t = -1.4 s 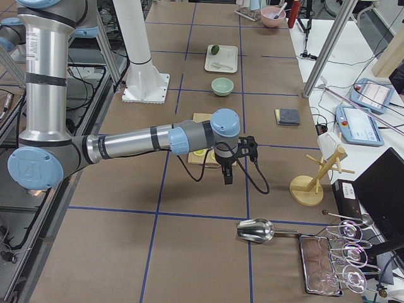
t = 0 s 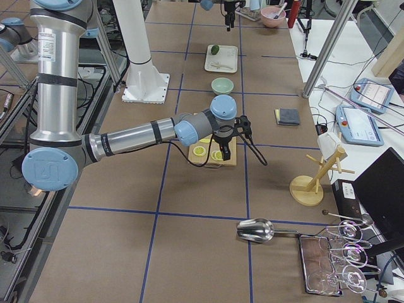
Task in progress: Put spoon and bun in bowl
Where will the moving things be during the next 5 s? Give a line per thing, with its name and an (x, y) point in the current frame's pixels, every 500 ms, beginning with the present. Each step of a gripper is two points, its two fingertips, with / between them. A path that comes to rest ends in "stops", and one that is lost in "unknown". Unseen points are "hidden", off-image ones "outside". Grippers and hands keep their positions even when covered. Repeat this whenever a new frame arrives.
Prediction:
white spoon: (221, 66) (221, 66) (221, 66) (221, 66) (221, 66) (222, 66) (224, 69) (227, 73) (229, 78) (229, 82) (230, 86)
right gripper: (229, 32)/(232, 28) (226, 49)/(228, 46) (225, 63)/(226, 60) (224, 66)/(224, 63) (224, 69)/(224, 66) (225, 68)/(225, 66) (227, 71)/(227, 69) (230, 75)/(230, 73) (233, 80)/(233, 77) (230, 80)/(231, 77) (227, 79)/(229, 76)

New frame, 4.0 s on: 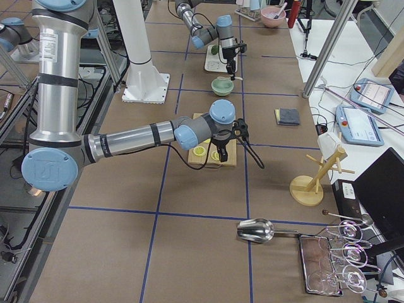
white spoon: (229, 78) (229, 82) (230, 86) stops
small white bun: hidden hidden hidden hidden hidden (223, 124) (223, 123) (223, 121) (222, 102) (220, 83) hidden
left gripper: (223, 162)/(224, 158) (221, 159)/(223, 155) (220, 156)/(222, 152) (220, 147)/(222, 143) (221, 135)/(222, 130) (221, 127)/(222, 122) (221, 125)/(222, 121) (221, 122)/(221, 118) (219, 102)/(220, 99) (218, 83)/(218, 79) (219, 84)/(220, 81)
right gripper: (233, 80)/(233, 78) (230, 80)/(231, 77) (227, 79)/(229, 76) (229, 69)/(231, 65) (233, 54)/(236, 51) (235, 45)/(239, 41) (235, 45)/(239, 41) (235, 44)/(239, 40) (235, 40)/(239, 36) (235, 36)/(239, 32) (235, 33)/(239, 29)

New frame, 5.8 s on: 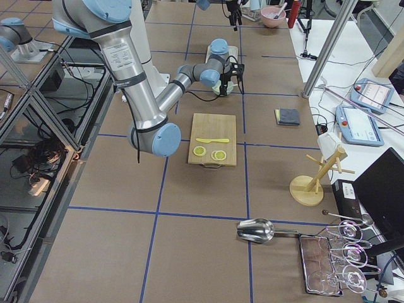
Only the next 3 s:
left gripper: (223, 97)/(224, 92) (227, 131)/(228, 127) (228, 162)/(229, 158) (219, 184)/(219, 180) (212, 201)/(212, 196) stops

